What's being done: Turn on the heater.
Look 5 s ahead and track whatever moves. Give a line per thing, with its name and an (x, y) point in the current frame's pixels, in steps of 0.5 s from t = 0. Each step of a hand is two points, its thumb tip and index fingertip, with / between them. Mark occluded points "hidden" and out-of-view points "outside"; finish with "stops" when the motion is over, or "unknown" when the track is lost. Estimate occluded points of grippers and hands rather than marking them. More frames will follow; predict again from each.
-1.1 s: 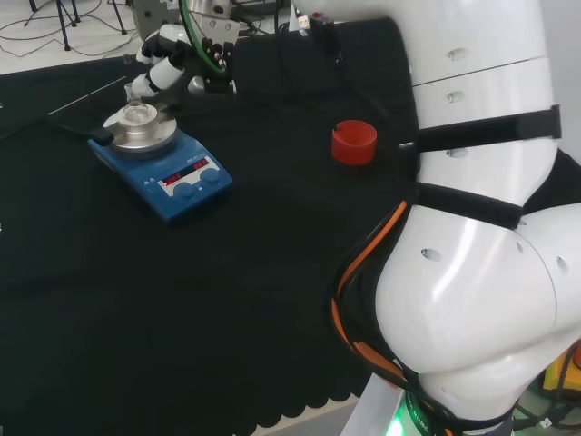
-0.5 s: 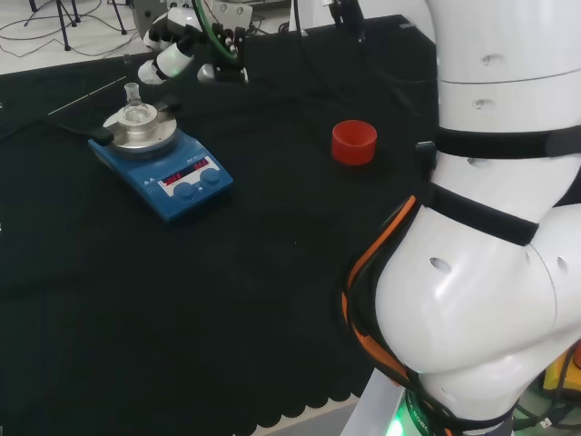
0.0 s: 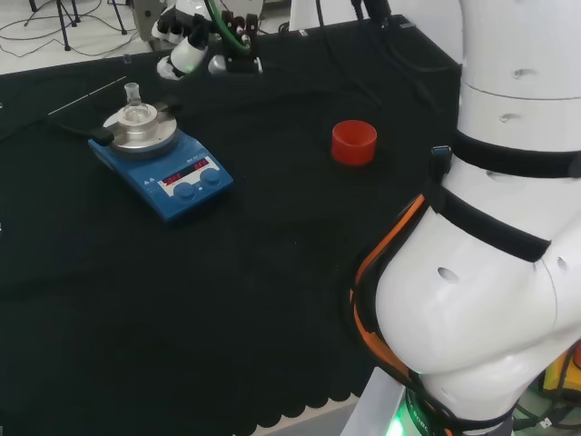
white and black robot hand: (164, 71)/(158, 34) (188, 85)/(169, 50) (204, 101)/(174, 68) (208, 111)/(175, 92) (211, 125)/(172, 113) (214, 138)/(174, 130) (216, 150)/(176, 145) (217, 156)/(179, 152) (218, 163)/(180, 160) (218, 173)/(179, 171) (219, 177)/(180, 176)

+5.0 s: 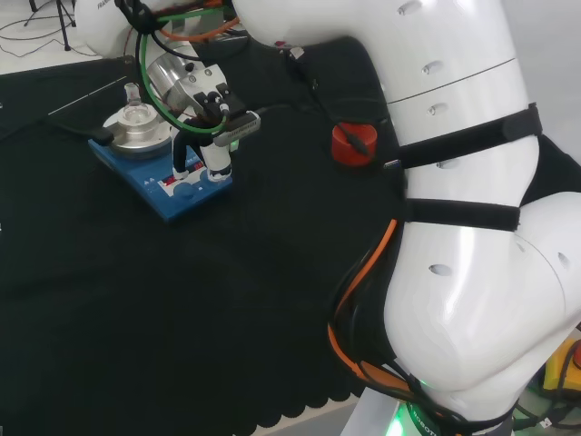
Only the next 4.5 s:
robot's hand: (207, 159) (208, 164) (207, 165) (206, 166) (208, 169) (207, 166) (208, 168) stops

